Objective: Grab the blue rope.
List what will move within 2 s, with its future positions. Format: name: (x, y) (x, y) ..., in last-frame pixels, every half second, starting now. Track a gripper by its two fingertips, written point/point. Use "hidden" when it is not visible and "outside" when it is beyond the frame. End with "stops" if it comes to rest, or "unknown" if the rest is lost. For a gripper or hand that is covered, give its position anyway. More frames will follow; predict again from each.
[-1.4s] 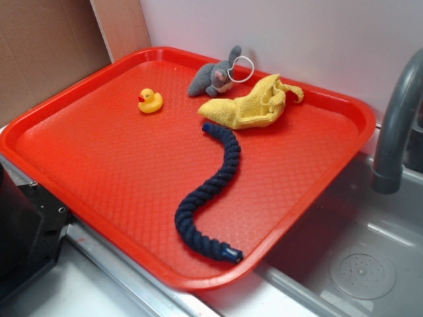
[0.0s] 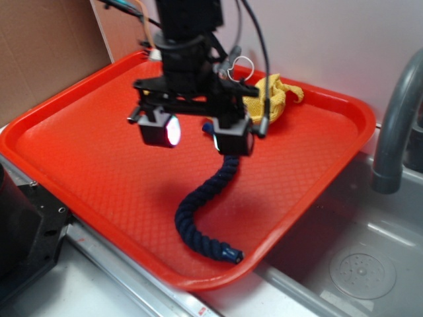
dark blue rope: (208, 191) (208, 191) (201, 188) (170, 169) (117, 129)
robot's right gripper: (175, 148)/(234, 152) (208, 170)/(258, 185) (221, 172)/(256, 178) (197, 151)/(214, 159) (126, 56)/(138, 62)

